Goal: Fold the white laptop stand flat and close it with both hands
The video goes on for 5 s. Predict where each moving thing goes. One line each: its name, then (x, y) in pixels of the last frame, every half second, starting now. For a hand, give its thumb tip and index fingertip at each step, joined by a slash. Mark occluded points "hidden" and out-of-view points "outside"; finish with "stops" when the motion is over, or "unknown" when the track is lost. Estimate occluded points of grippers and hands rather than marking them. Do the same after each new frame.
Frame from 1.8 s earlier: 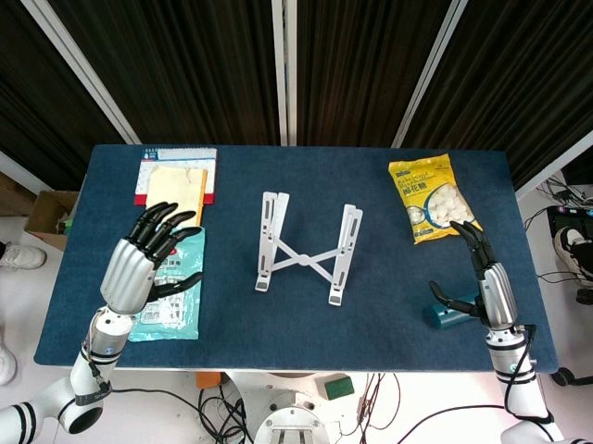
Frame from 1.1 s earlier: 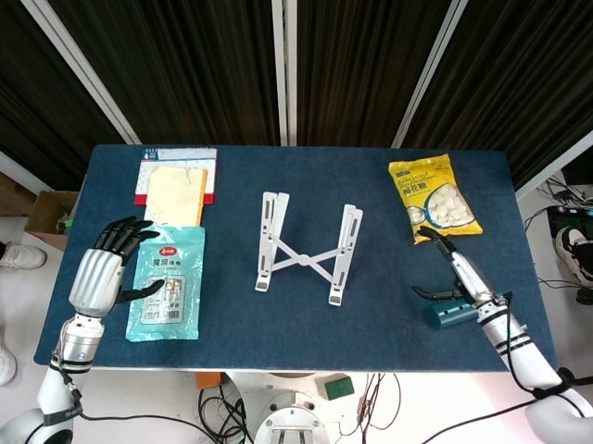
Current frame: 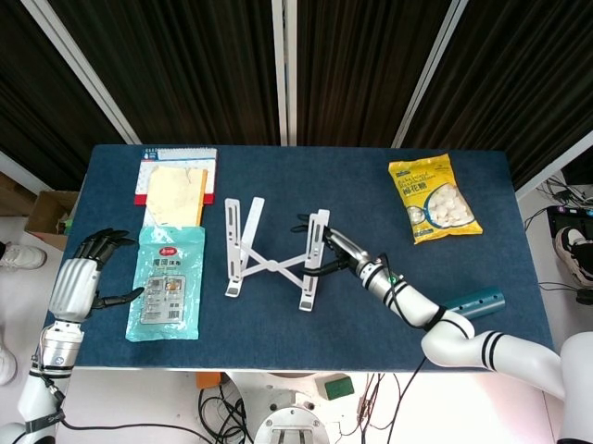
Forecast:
white folding laptop stand: (273, 254) (272, 261) (271, 264) (271, 264) (271, 264) (271, 264) (268, 267) (267, 269) (267, 269) (268, 264) (272, 261)
left robot hand: (144, 289)/(136, 242) (149, 290)/(144, 243) (155, 287)/(151, 239) (189, 286)/(194, 237) (221, 292)/(232, 240) (236, 300)/(246, 249) (236, 314)/(245, 266) (229, 320)/(241, 270) (199, 307)/(202, 253) (174, 300)/(174, 247) (181, 278)/(190, 230)
right robot hand: (301, 271)/(291, 230) (298, 299)/(278, 261) (302, 307)/(277, 269) (333, 302)/(310, 256) (352, 301)/(331, 252) (354, 302)/(333, 255) (352, 304)/(332, 258) (340, 312)/(322, 265) (304, 310)/(292, 258) (309, 266)/(314, 213) (331, 258)/(331, 209)

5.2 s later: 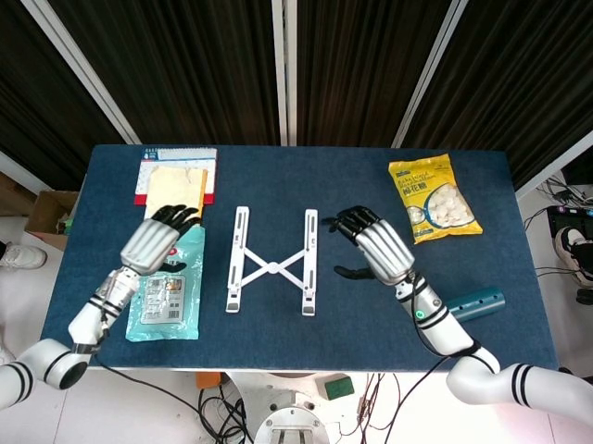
white folding laptop stand: (272, 262) (272, 262) (272, 262) (273, 262) (276, 263) (280, 269) (283, 275) (283, 275) (280, 274) (275, 273) (274, 273)
left robot hand: (185, 265)/(201, 220) (212, 246)/(233, 202) (222, 242)/(243, 200) (226, 245)/(246, 203) (236, 251)/(255, 210) (249, 261)/(268, 219) (238, 263)/(250, 215) (199, 263)/(198, 209) (174, 268)/(166, 215) (168, 269)/(158, 216) (164, 272)/(154, 219)
right robot hand: (335, 268)/(322, 221) (331, 276)/(317, 248) (327, 276)/(310, 251) (320, 278)/(303, 256) (311, 280)/(294, 260) (305, 285)/(288, 266) (295, 291)/(273, 274) (286, 292)/(258, 277) (287, 292)/(253, 276) (285, 292)/(243, 277) (280, 292)/(245, 277)

